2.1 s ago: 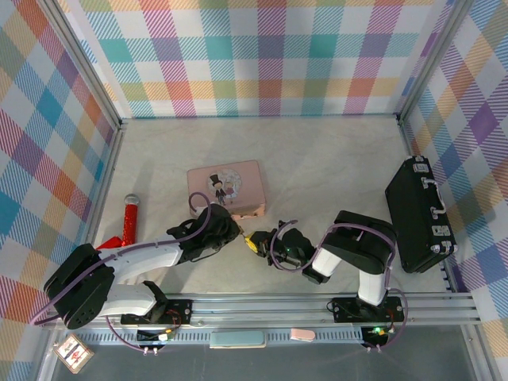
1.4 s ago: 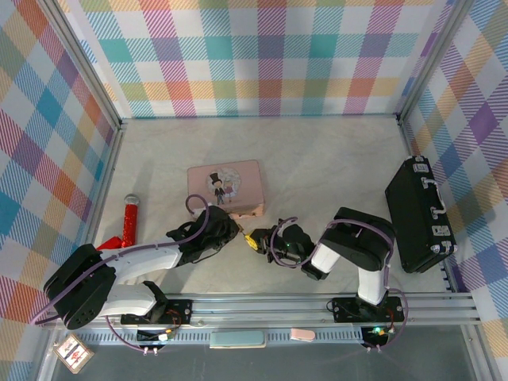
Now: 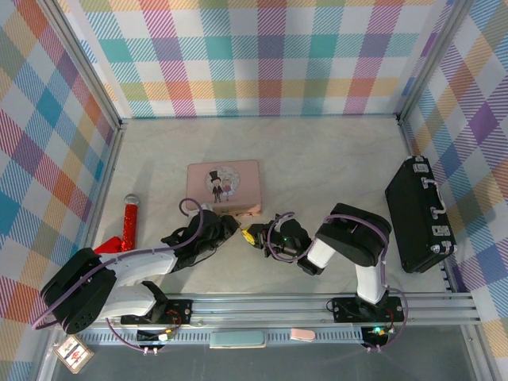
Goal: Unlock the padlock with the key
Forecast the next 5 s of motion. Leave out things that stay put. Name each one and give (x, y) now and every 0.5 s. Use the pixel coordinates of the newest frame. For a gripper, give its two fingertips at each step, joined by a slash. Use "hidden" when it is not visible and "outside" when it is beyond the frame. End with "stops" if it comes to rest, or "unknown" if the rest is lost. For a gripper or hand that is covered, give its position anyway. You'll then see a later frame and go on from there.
robot's left gripper: (227, 228)/(234, 222) (229, 224)/(236, 218) (232, 223)/(235, 220) (232, 223)/(234, 221) (232, 223)/(234, 221) (233, 222)/(234, 221) stops

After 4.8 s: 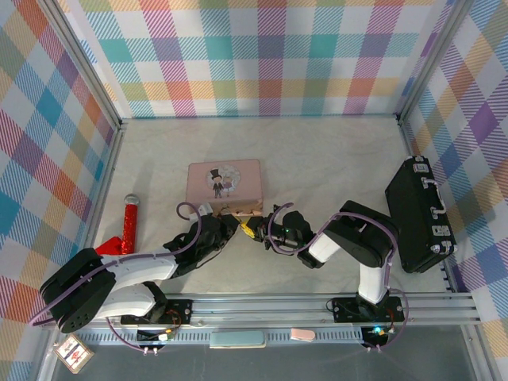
brass padlock: (233, 217) (235, 220) (236, 223) stops
small metal key: (241, 225) (242, 228) (243, 232) (244, 235) stops
robot's left gripper: (236, 221)/(238, 220) (237, 222)/(238, 220) (237, 223)/(239, 221) (236, 231)/(238, 230) stops
robot's right gripper: (243, 222)/(243, 222) (244, 223)/(244, 223) (244, 222)/(245, 226) (254, 220)/(257, 224) (262, 230)/(268, 227) (248, 255)/(252, 246) (244, 246)/(247, 238) (242, 242)/(245, 236) (243, 238)/(244, 234) stops

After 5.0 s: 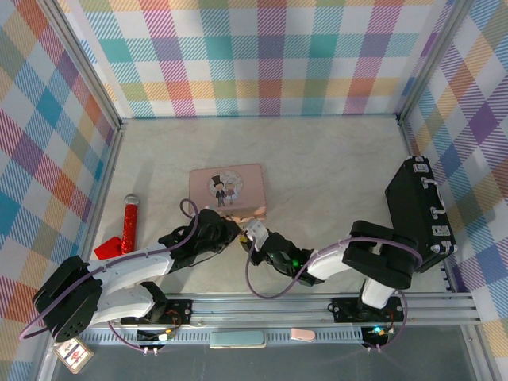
robot's left gripper: (237, 230)/(239, 228) (241, 230)/(242, 229) (239, 232)/(244, 226) (229, 232)/(238, 222) (235, 232)/(240, 227) (240, 231)/(242, 229) (225, 235)/(238, 224) (193, 220)/(212, 209) (184, 214)/(205, 204) (188, 207)/(208, 198) (193, 211)/(212, 202)
robot's right gripper: (242, 235)/(244, 234) (245, 237)/(245, 237) (246, 237)/(246, 237) (246, 237)/(247, 237) (244, 239)/(244, 239) (247, 241)/(247, 241) (252, 240)/(252, 240) (253, 240)/(253, 241) (252, 238)/(260, 239) (243, 223)/(251, 219) (240, 227)/(247, 223)

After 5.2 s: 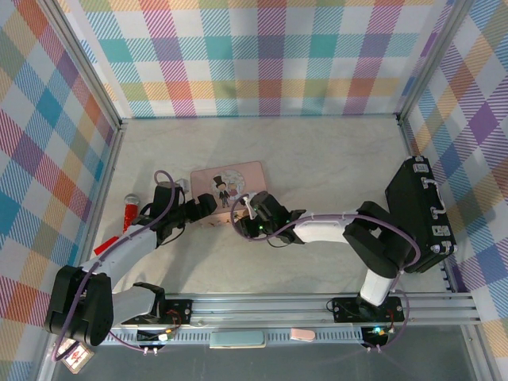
pink tin box: (230, 193) (230, 193) (230, 193) (230, 193) (233, 191) (236, 188) (239, 186) stops
brass padlock: (243, 227) (243, 227) (243, 227) (243, 228) (246, 225) (251, 221) (255, 217) (255, 214) (255, 213) (255, 211) (255, 209)
small metal key: (251, 239) (251, 239) (249, 240) (248, 240) (249, 238) (250, 234) (252, 231) (250, 228) (251, 226) (251, 223) (250, 219)
robot's left gripper: (192, 211)/(212, 202) (192, 211)/(212, 202) (193, 213)/(213, 204) (192, 214)/(210, 203) (201, 216)/(218, 204) (207, 215)/(224, 204) (211, 214)/(229, 204) (211, 214)/(229, 203) (212, 213)/(230, 202) stops
robot's right gripper: (238, 225)/(244, 222) (240, 225)/(245, 223) (239, 224)/(242, 223) (240, 224)/(240, 224) (247, 218)/(248, 218) (253, 215)/(253, 215) (256, 212)/(256, 212) (257, 210)/(257, 210) (258, 208)/(258, 208) (260, 205)/(260, 205) (260, 204)/(260, 204)

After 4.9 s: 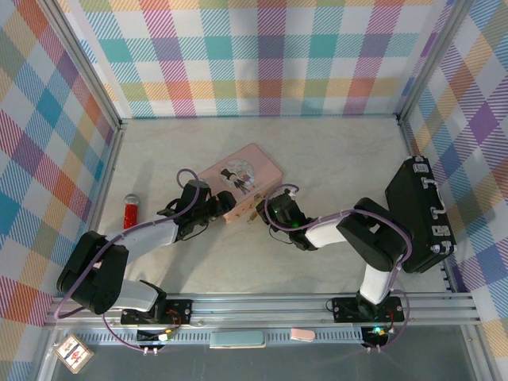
pink tin box: (240, 183) (240, 183) (240, 183) (240, 183) (241, 179) (242, 172) (243, 166) (244, 160) stops
brass padlock: (255, 210) (258, 206) (261, 205) (274, 203) (287, 205) (294, 212) (293, 217) (293, 223) (291, 225) (289, 226) (287, 227)
small metal key: (249, 221) (252, 213) (255, 212) (268, 213) (283, 218) (294, 226) (296, 231) (298, 235) (297, 237) stops
robot's left gripper: (215, 211)/(231, 201) (215, 211)/(232, 201) (215, 211)/(232, 201) (215, 211)/(232, 201) (214, 206)/(231, 195) (215, 191)/(233, 181) (217, 177)/(235, 167) (184, 187)/(208, 176) (166, 206)/(191, 196) (164, 208)/(190, 198) (159, 207)/(185, 196)
robot's right gripper: (260, 204)/(260, 204) (265, 200)/(265, 200) (266, 199)/(266, 199) (275, 197)/(275, 197) (288, 199)/(288, 199) (297, 211)/(297, 211) (299, 214)/(299, 214) (295, 220)/(296, 220) (285, 223)/(286, 223) (280, 225)/(289, 221) (282, 199)/(305, 186)

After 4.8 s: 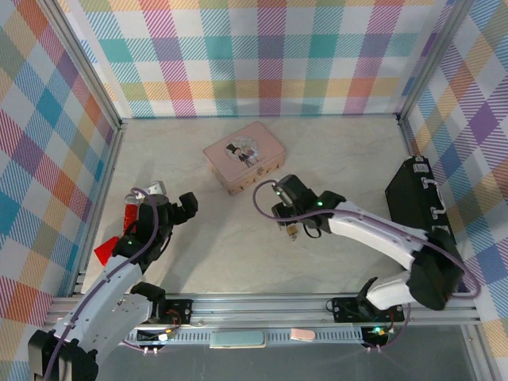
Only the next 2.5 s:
robot's left gripper: (162, 207)/(188, 196) (146, 206)/(174, 193) (138, 189)/(167, 179) (156, 194)/(183, 190) (159, 191)/(185, 188) (159, 191)/(186, 188)
robot's right gripper: (280, 210)/(295, 202) (294, 200)/(322, 186) (334, 192)/(365, 189) (337, 192)/(366, 191) (331, 183)/(357, 180) (334, 183)/(359, 181)

